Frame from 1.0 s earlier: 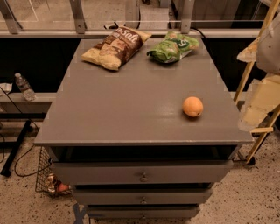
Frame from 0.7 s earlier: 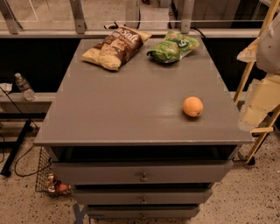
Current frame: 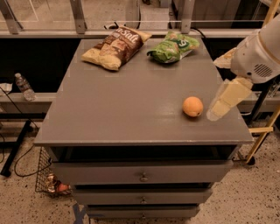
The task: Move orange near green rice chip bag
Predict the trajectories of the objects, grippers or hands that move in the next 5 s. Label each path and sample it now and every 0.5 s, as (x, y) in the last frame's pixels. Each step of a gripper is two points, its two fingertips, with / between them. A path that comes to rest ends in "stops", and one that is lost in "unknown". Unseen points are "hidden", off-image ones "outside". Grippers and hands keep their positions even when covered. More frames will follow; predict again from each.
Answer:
orange: (193, 107) (193, 107) (193, 107) (193, 107) (192, 108) (199, 104) (220, 90) (233, 77) (229, 65) (218, 54) (204, 56)
robot gripper: (211, 117)/(215, 63) (205, 120)/(210, 70) (198, 123)/(205, 78) (193, 121)/(199, 86) (189, 119)/(193, 94) (193, 112)/(196, 95) (213, 98)/(218, 80) (225, 84)/(231, 67) (220, 71)/(228, 56) (209, 59)/(216, 47) (197, 59)/(200, 51)

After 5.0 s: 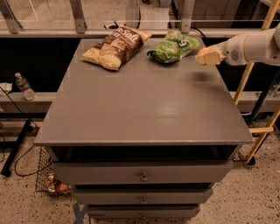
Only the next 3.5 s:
orange: (204, 56) (195, 55) (191, 56) (188, 57) (185, 59) stops
robot gripper: (197, 59)/(200, 51) (188, 58)/(192, 50) (183, 58)/(188, 50) (180, 59)/(185, 51) (177, 60)/(184, 51) (173, 63)/(184, 48) (174, 65)/(188, 47) (177, 64)/(191, 46)

